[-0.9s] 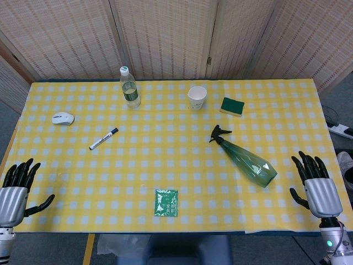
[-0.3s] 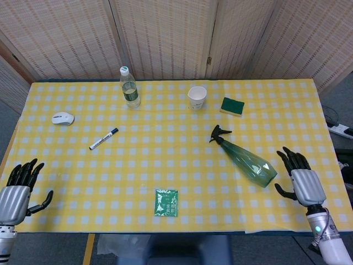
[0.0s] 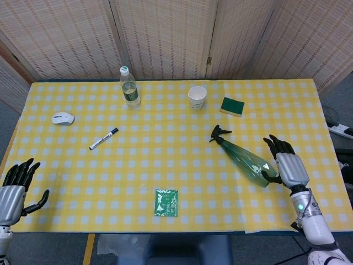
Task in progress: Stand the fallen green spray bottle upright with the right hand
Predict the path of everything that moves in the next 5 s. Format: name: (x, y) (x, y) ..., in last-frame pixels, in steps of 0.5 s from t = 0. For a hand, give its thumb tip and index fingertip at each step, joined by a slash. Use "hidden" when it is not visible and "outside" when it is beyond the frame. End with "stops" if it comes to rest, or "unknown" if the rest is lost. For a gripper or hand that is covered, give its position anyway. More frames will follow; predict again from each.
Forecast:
green spray bottle: (247, 160) (247, 160) (247, 160) (247, 161) (245, 165) (236, 154) (222, 147) (228, 163) (238, 169) (245, 169) (258, 168)
left robot hand: (48, 190)/(40, 163) (47, 193)/(39, 163) (44, 192)/(36, 162) (44, 191)/(35, 162) (43, 191)/(35, 162) (42, 191)/(34, 162) (43, 191)/(35, 162) (39, 190)/(29, 161) (39, 190)/(30, 161) (41, 190)/(32, 161) (42, 191)/(33, 162)
right robot hand: (263, 172)/(264, 139) (236, 164)/(239, 135) (226, 161)/(228, 138) (225, 160)/(227, 139) (222, 157)/(223, 143) (213, 148)/(215, 132) (210, 145)/(212, 130) (222, 167)/(222, 152) (232, 173)/(233, 159) (247, 173)/(248, 158) (258, 174)/(264, 153)

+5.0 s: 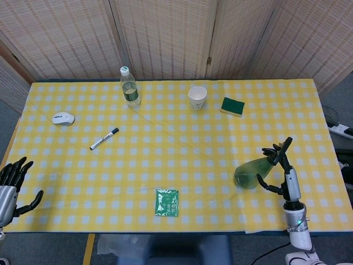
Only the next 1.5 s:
right robot hand: (258, 174)/(264, 153) (266, 180)/(273, 153) (256, 177)/(262, 149) (261, 180)/(268, 150)

